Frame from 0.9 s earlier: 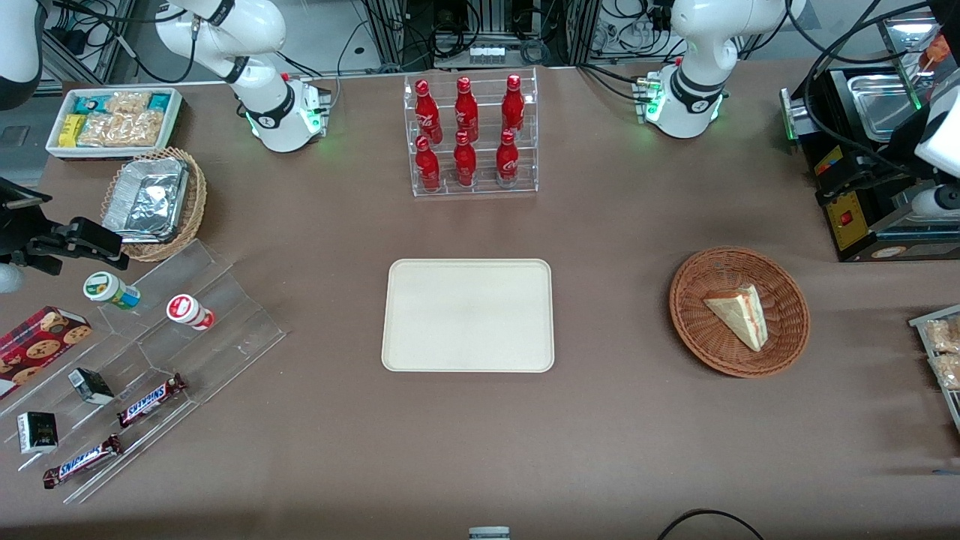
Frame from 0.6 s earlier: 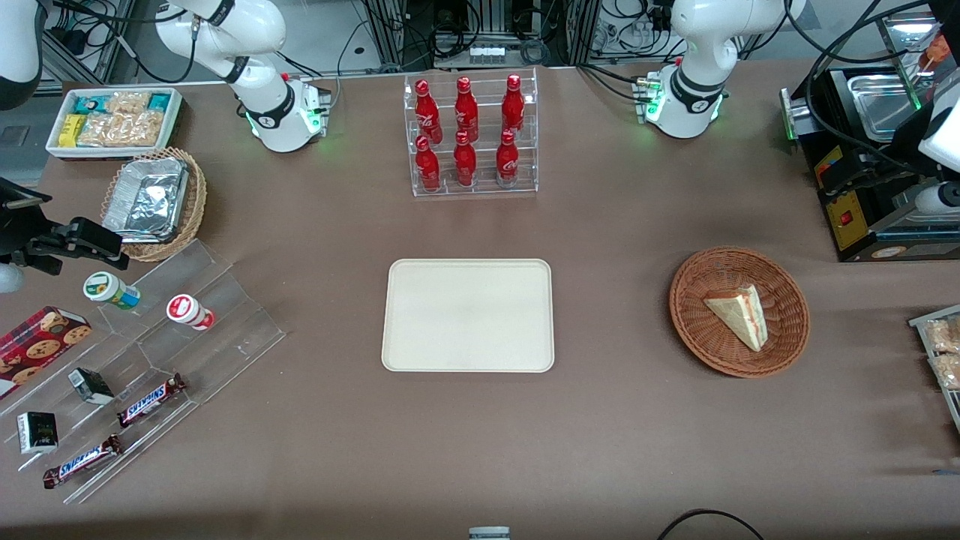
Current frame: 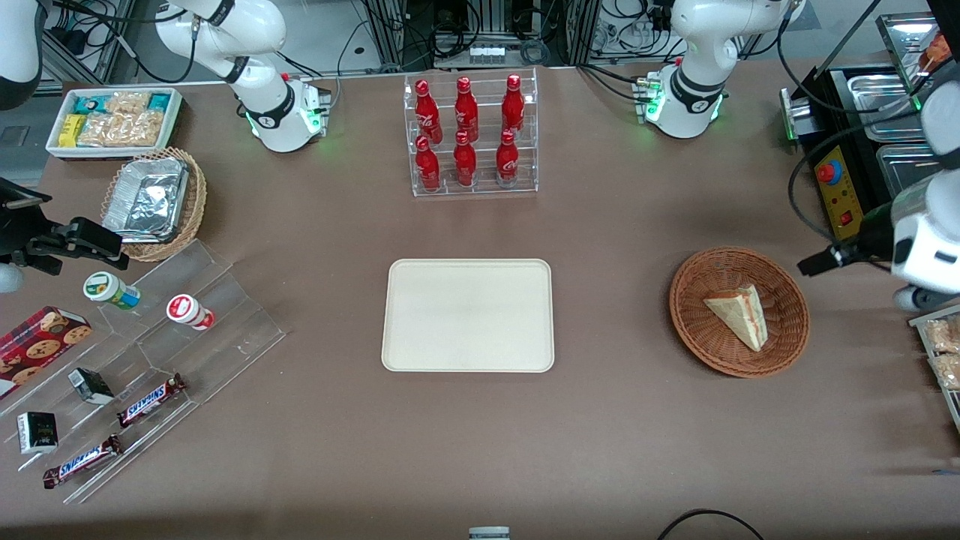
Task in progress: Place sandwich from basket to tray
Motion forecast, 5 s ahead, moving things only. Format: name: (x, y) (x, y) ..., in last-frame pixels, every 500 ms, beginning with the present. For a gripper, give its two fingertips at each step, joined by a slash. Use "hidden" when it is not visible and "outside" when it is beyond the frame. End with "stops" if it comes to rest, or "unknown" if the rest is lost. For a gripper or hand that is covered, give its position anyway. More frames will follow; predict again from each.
triangular sandwich: (739, 315) (739, 315) (739, 315) (739, 315) (739, 315) (739, 315) (739, 315) (725, 305) (669, 296) (587, 295) (526, 300)
gripper: (804, 267)/(851, 246) (771, 304)/(803, 273) (760, 316)/(782, 281) (749, 321)/(769, 289) (741, 321)/(761, 289) (736, 320)/(754, 289) (738, 311)/(745, 300) (730, 293)/(735, 287) (666, 278)/(675, 273) (572, 270)/(581, 267) (520, 280)/(528, 278)

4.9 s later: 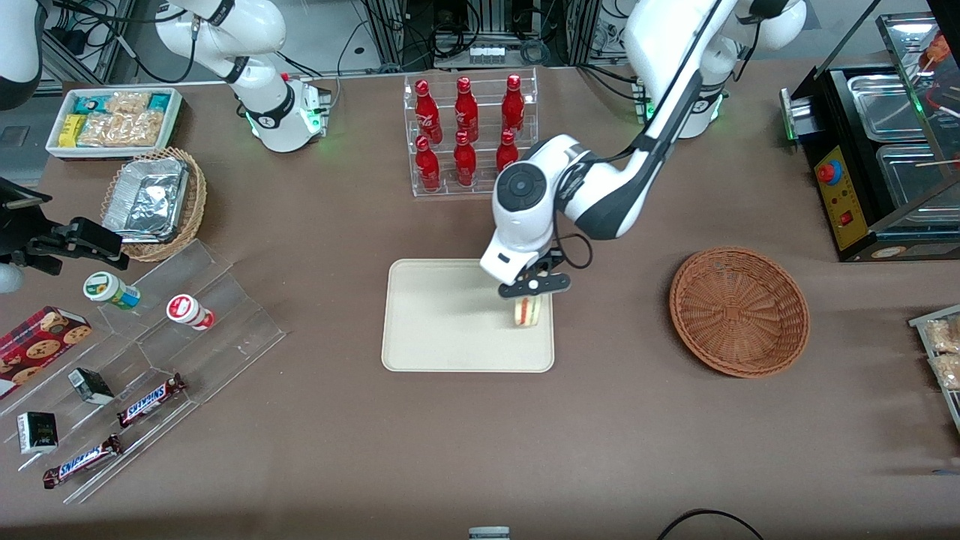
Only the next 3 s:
triangular sandwich: (526, 299) (522, 305) (518, 312) stops
gripper: (525, 277)/(534, 276) (510, 295)/(519, 293) (506, 307)/(521, 303) (500, 313)/(541, 301) (560, 293)/(607, 272) (656, 263)/(709, 240) (744, 236)/(802, 219)

